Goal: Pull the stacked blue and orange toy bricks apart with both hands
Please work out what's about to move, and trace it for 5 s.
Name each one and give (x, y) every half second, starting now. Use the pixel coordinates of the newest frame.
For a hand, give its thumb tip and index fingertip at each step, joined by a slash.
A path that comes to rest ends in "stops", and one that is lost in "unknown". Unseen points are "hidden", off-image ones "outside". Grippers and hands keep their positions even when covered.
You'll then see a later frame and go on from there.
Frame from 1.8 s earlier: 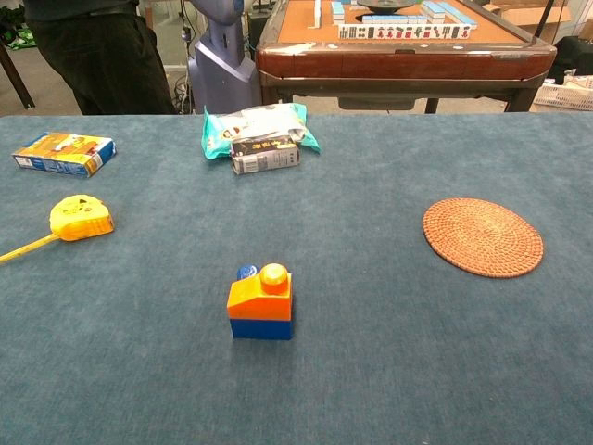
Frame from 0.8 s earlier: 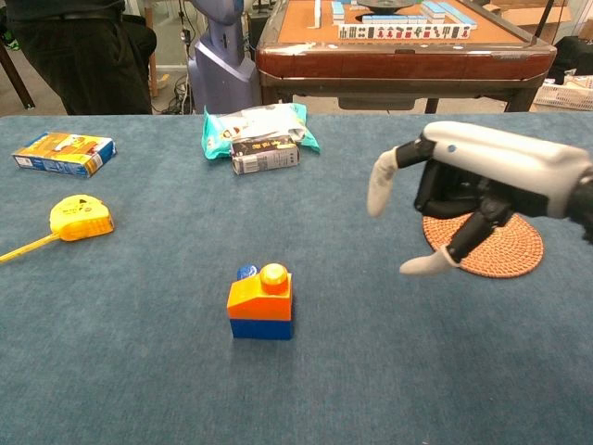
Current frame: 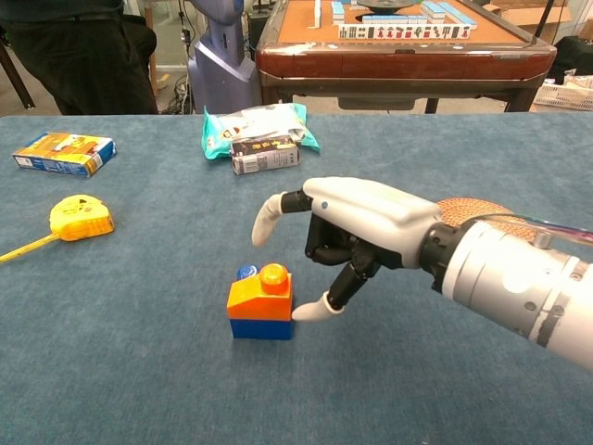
orange sloped toy brick: (262, 295) (262, 284) (267, 274) (267, 274) (267, 274) (268, 274) (266, 268) (276, 204) (299, 85) (301, 15) (281, 1)
blue square toy brick: (262, 307) (261, 298) (261, 288) (261, 288) (261, 288) (263, 288) (263, 282) (270, 223) (289, 115) (290, 49) (270, 33)
left robot hand: outside outside outside outside outside outside outside outside (89, 88)/(109, 24) (137, 36)/(149, 10) (189, 12)/(196, 0)
right robot hand: (295, 315)/(258, 243) (287, 293)/(258, 225) (286, 276)/(262, 219) (296, 275)/(284, 236) (287, 275)/(277, 236) (286, 282)/(276, 243) (282, 281)/(276, 240) (291, 221)/(289, 174) (317, 107)/(314, 53) (323, 34)/(317, 0) (301, 13)/(297, 0)

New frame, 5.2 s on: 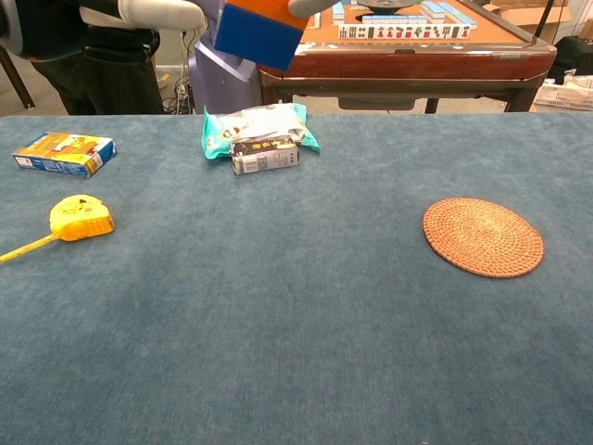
orange sloped toy brick: (271, 0) (253, 0) (244, 9) (242, 12) (246, 12) (249, 8) (249, 6) (293, 6) (366, 127) (290, 185) (270, 194)
blue square toy brick: (260, 30) (243, 34) (233, 52) (233, 56) (236, 56) (237, 56) (235, 63) (221, 95) (230, 169) (274, 263) (363, 299)
left robot hand: (202, 19)/(209, 0) (221, 44)/(222, 0) (226, 47)/(223, 11) (228, 53)/(222, 17) (231, 52)/(223, 16) (230, 57)/(222, 17) (228, 69)/(218, 21) (215, 113)/(211, 57) (224, 185)/(222, 129) (200, 196)/(211, 118) (50, 193)/(76, 95)
right robot hand: (290, 8)/(287, 0) (273, 10)/(270, 0) (262, 27)/(260, 0) (259, 29)/(259, 0) (265, 28)/(263, 0) (269, 24)/(265, 0) (271, 22)/(266, 0) (314, 21)/(309, 0) (378, 144)/(380, 98) (391, 161)/(364, 80) (498, 168)/(448, 87)

